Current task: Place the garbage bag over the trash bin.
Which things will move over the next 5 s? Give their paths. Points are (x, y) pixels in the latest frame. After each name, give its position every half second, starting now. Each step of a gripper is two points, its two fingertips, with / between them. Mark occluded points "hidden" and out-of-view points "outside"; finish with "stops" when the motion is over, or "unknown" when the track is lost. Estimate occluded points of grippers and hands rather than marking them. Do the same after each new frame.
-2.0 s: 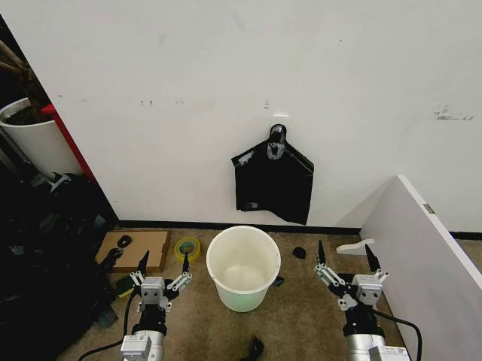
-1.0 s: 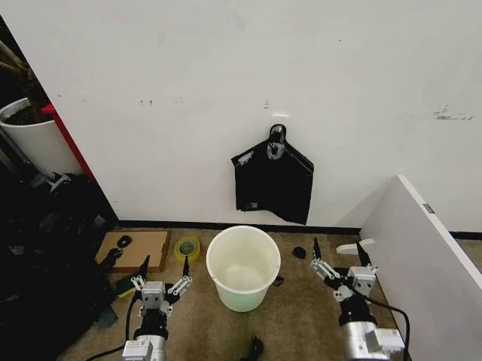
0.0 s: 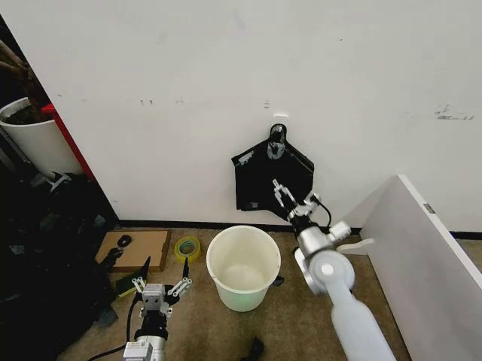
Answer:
black garbage bag: (274, 180) (274, 180) (274, 180) (274, 180) (274, 180) (274, 179) (273, 180) (272, 183) (272, 189) (276, 194) (279, 198)
robot's right gripper: (281, 186)/(272, 173) (279, 169)/(271, 154) (283, 160)/(276, 145) (278, 152)/(273, 144) (279, 150)/(279, 150) (270, 175)/(270, 175) (269, 194)/(269, 194) (266, 221)/(266, 221) (265, 245)/(265, 245) (263, 266)/(263, 266) (264, 276)/(264, 276)

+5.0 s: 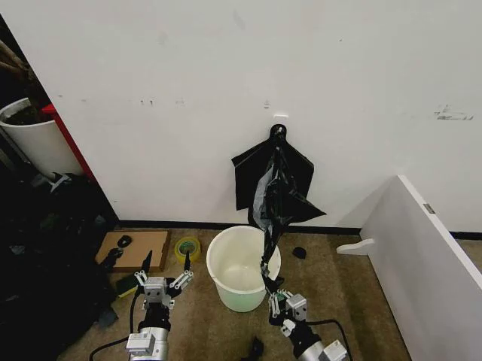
black garbage bag: (279, 198) (278, 199) (272, 194) (270, 193) (273, 193) (272, 193) (274, 193) (272, 193) (274, 193) (273, 193) (268, 192)
robot's left gripper: (153, 251)/(187, 251) (154, 252)/(187, 251) (178, 221)/(209, 226) (216, 189)/(243, 196) (229, 189)/(252, 194) (240, 192)/(249, 193) (242, 192)/(243, 192) (239, 195)/(252, 196) (241, 194)/(254, 195) (246, 195)/(246, 195) (240, 192)/(241, 192)
robot's right gripper: (264, 276)/(264, 276) (260, 279)/(260, 279) (261, 255)/(260, 255) (259, 253)/(259, 253) (261, 251)/(261, 251) (261, 251)/(261, 251) (262, 250)/(262, 251) (262, 252)/(261, 252) (262, 252)/(262, 252) (262, 252)/(262, 252) (277, 250)/(267, 253)

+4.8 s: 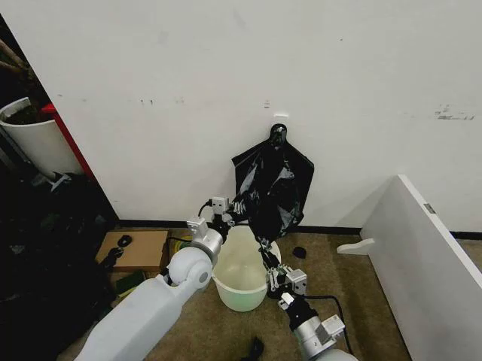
black garbage bag: (270, 192) (265, 191) (263, 191) (263, 191) (262, 191) (261, 191) (259, 191) (255, 209) (247, 231) (242, 231) (243, 240)
robot's left gripper: (243, 192)/(243, 192) (239, 192)/(240, 192) (240, 192)/(240, 192) (242, 191)/(242, 191) (243, 191)/(243, 191) (239, 189)/(239, 189) (223, 191)/(223, 191) (225, 199)/(225, 199) (220, 195)/(220, 195) (220, 209)/(220, 209) (223, 226)/(223, 226)
robot's right gripper: (267, 250)/(263, 252) (294, 237)/(273, 244) (290, 216)/(262, 232) (279, 205)/(263, 215) (277, 209)/(274, 210) (279, 204)/(279, 204) (285, 201)/(284, 201) (278, 209)/(278, 209) (267, 219)/(267, 219) (263, 235)/(263, 235) (270, 245)/(270, 245)

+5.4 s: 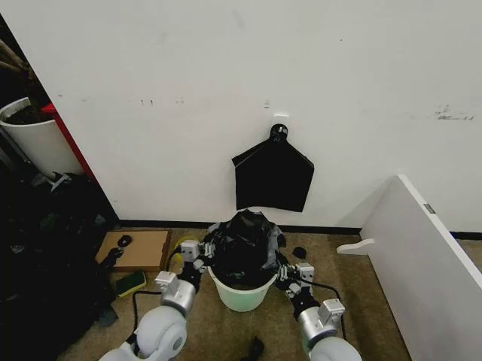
black garbage bag: (244, 247) (244, 250) (243, 260) (242, 266) (241, 273) stops
robot's left gripper: (211, 231)/(211, 231) (205, 246)/(205, 246) (201, 264)/(201, 264) (197, 283)/(198, 283) (195, 284)/(195, 284) (195, 281)/(195, 281) (188, 278)/(188, 278) (188, 276)/(194, 276) (183, 280)/(205, 281) (185, 283)/(213, 284) (191, 277)/(219, 279)
robot's right gripper: (278, 253)/(278, 253) (287, 269)/(287, 269) (286, 279)/(286, 279) (283, 284)/(283, 284) (285, 288)/(285, 288) (282, 290)/(282, 290) (290, 288)/(289, 288) (286, 288)/(283, 289) (299, 287)/(281, 291) (319, 292)/(292, 290) (310, 298)/(283, 298)

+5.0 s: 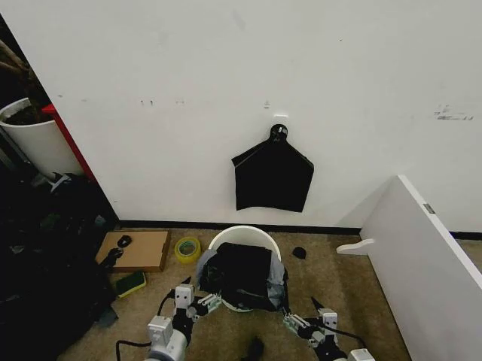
black garbage bag: (242, 276) (239, 274) (233, 273) (240, 264) (240, 264) (240, 264) (240, 264) (240, 264) (240, 264) (241, 262) (244, 255)
white plastic trash bin: (243, 268) (242, 269) (239, 270) (244, 268) (244, 268) (244, 268) (244, 268) (244, 268) (244, 267) (246, 265) (250, 255)
robot's left gripper: (191, 277)/(219, 279) (191, 272)/(218, 277) (187, 269)/(213, 274) (191, 261)/(219, 266) (185, 294)/(215, 297) (182, 300)/(212, 301) (187, 298)/(217, 300) stops
robot's right gripper: (310, 298)/(283, 298) (297, 295)/(270, 299) (312, 291)/(287, 290) (311, 283)/(285, 283) (320, 266)/(294, 265) (307, 239)/(285, 239) (296, 224)/(277, 230) (283, 228)/(266, 237) (275, 232)/(264, 238) (268, 237)/(266, 237) (270, 233)/(269, 234)

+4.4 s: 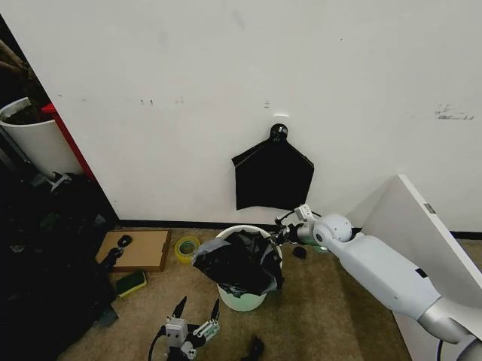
black garbage bag: (240, 263) (243, 257) (247, 250) (254, 247) (258, 250) (253, 259) stops
white plastic trash bin: (245, 267) (249, 257) (254, 250) (261, 253) (266, 260) (260, 270) stops
robot's left gripper: (187, 298)/(217, 299) (187, 299)/(217, 300) (189, 296)/(218, 297) (188, 294)/(218, 295) (187, 293)/(216, 295) (186, 292)/(216, 293) (187, 291)/(216, 294) (186, 287)/(214, 289) (198, 283)/(222, 284) (203, 267)/(226, 267) (210, 259)/(221, 259)
robot's right gripper: (269, 236)/(266, 238) (267, 237)/(267, 237) (280, 228)/(279, 228) (295, 245)/(294, 245) (299, 257)/(298, 257) (291, 267)/(291, 266) (294, 269)/(284, 264) (316, 265)/(290, 256) (320, 256)/(291, 249) (310, 258)/(282, 254) (309, 258)/(281, 254)

